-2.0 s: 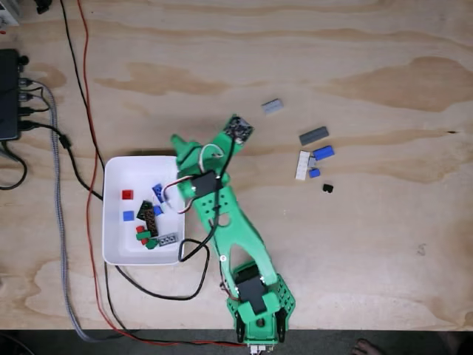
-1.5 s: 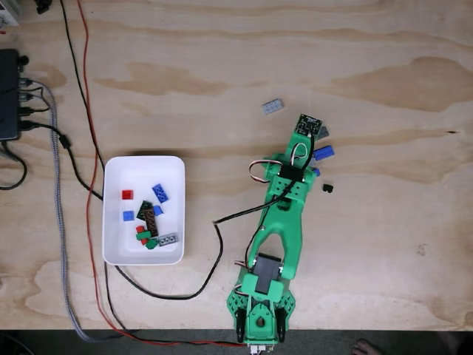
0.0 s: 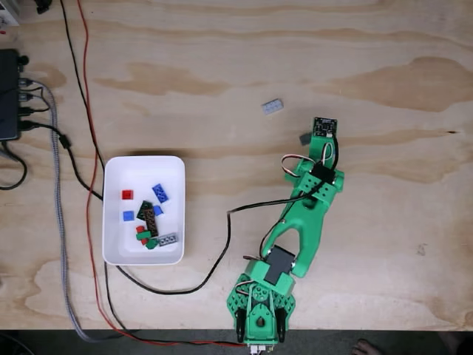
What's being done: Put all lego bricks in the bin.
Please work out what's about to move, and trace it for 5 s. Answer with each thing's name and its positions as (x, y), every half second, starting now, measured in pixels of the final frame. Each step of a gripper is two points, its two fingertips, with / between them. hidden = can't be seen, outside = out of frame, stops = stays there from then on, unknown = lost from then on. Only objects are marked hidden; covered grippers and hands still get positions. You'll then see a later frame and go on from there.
light gray lego brick: (272, 106) (272, 106) (272, 106) (272, 106) (272, 106) hidden hidden hidden hidden hidden (155, 216)
gripper: (324, 178)/(301, 173) (327, 175)/(323, 174) (218, 157)/(214, 155) (169, 193)/(148, 184) (276, 134)/(268, 115) (279, 127)/(273, 108) (279, 119)/(276, 109) (285, 134)/(283, 130) (181, 166)/(177, 163) (205, 155)/(186, 133) (312, 148)/(305, 127)

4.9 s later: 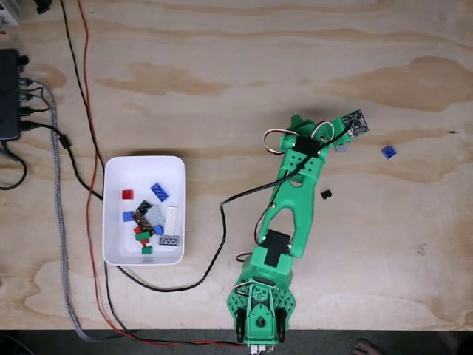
long dark gray lego brick: hidden hidden hidden (320, 144) hidden hidden hidden (178, 204) stops
small gray lego brick: (341, 148) (341, 148) (341, 148) (341, 148) hidden (356, 169) (356, 169) (356, 169) hidden hidden hidden
gripper: (309, 146)/(302, 124) (318, 148)/(315, 141) (303, 135)/(302, 132) (320, 158)/(311, 138) (325, 154)/(323, 150) (222, 155)/(218, 151) (176, 184)/(153, 168) (301, 180)/(295, 163) (322, 195)/(317, 182) (336, 201)/(333, 193) (314, 180)/(313, 177)

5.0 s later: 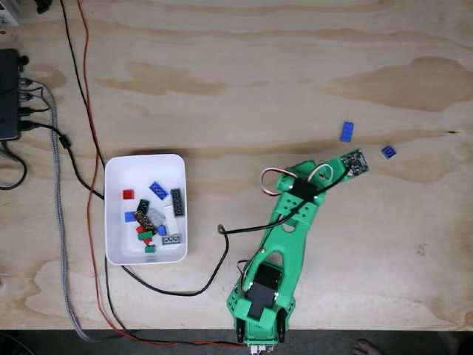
small gray lego brick: hidden hidden (356, 169) hidden hidden hidden hidden hidden (135, 243) stops
gripper: (314, 180)/(313, 177) (170, 205)/(168, 203) (199, 167)/(179, 151) (354, 179)/(348, 159) (368, 186)/(364, 170) (370, 180)/(368, 175) (352, 175)/(351, 171) (198, 173)/(194, 170) (161, 194)/(138, 184) (330, 150)/(315, 133) (353, 139)/(335, 128)

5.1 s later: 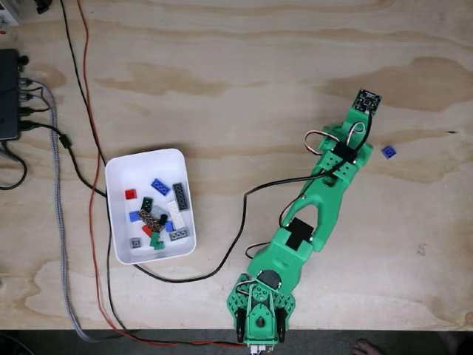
gripper: (358, 138)/(340, 129) (358, 141)/(354, 138) (182, 175)/(177, 172) (175, 171)/(150, 157) (369, 153)/(358, 133) (393, 170)/(385, 156) (401, 157)/(396, 148) (401, 154)/(393, 142) (393, 156)/(390, 152) (221, 168)/(217, 165) (170, 202)/(153, 197)

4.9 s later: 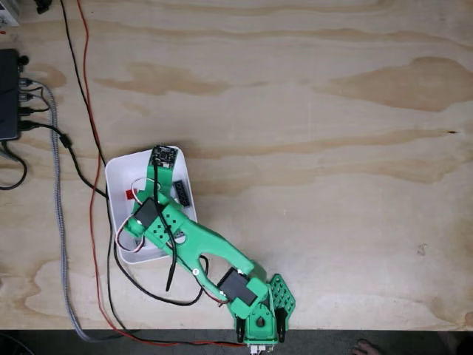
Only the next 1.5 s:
gripper: (165, 208)/(159, 206) (263, 163)/(234, 149) (269, 192)/(268, 192) (261, 218)/(261, 218)

